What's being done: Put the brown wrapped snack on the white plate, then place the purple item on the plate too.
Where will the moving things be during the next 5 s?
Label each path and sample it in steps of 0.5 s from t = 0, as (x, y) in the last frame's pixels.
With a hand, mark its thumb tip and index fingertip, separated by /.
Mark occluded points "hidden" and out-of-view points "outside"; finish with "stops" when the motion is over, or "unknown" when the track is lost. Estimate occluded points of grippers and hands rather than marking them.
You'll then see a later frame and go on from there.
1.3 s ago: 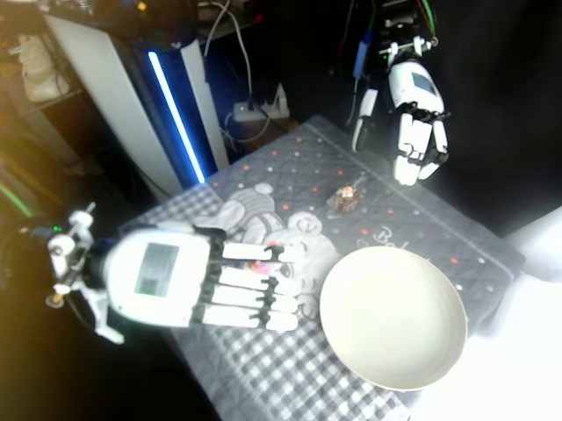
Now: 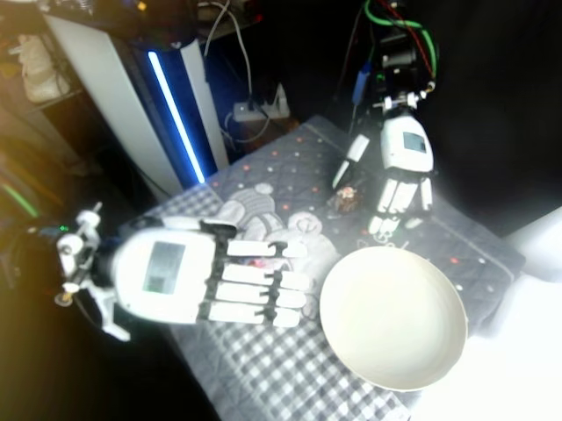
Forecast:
brown wrapped snack: (346, 199) (354, 203) (394, 222) (384, 294) (377, 310) (377, 310) (377, 310) (377, 310) hidden hidden (380, 313)
purple wrapped item: (263, 266) (263, 266) (263, 266) (263, 266) hidden hidden hidden hidden hidden hidden (348, 295)
left hand: (237, 237)/(306, 249) (238, 240)/(307, 253) (242, 242)/(311, 256) (244, 245)/(313, 259) (240, 239)/(310, 246) (247, 245)/(296, 251) (258, 254)/(279, 260) (270, 272)/(287, 276) (365, 264)/(387, 263) (376, 249)/(469, 252) (243, 195)/(373, 155)
right hand: (335, 187)/(372, 232) (343, 196)/(369, 222) (382, 222)/(403, 238) (390, 243)/(461, 299) (350, 189)/(422, 242) (338, 164)/(405, 210) (335, 152)/(399, 192) (332, 155)/(391, 195) (333, 157)/(389, 197) (328, 156)/(384, 199) (344, 107)/(418, 131)

